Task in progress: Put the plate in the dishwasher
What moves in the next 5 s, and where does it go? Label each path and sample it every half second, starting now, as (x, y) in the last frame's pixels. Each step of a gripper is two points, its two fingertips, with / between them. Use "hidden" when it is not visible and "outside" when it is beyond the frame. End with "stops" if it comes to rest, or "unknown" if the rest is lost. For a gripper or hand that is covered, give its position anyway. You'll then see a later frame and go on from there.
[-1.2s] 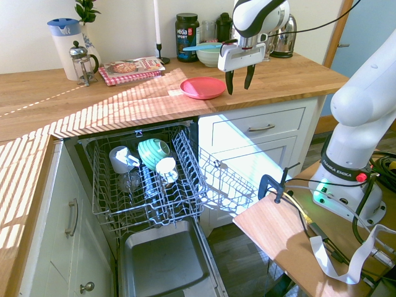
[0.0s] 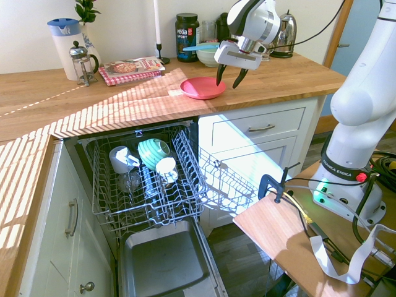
pink plate: (202, 88) (200, 88) (198, 88) (198, 90) (196, 85) (170, 45) (123, 78) (117, 150) (124, 169) (130, 176) (136, 184)
robot gripper: (218, 85)/(234, 88) (213, 87)/(227, 88) (209, 88)/(221, 88) (212, 89)/(219, 88) (213, 80)/(215, 80) (184, 29)/(186, 27) (129, 53)/(131, 51) (103, 135)/(106, 133) (109, 158)/(111, 156) (113, 169)/(116, 167) (118, 178)/(120, 171)

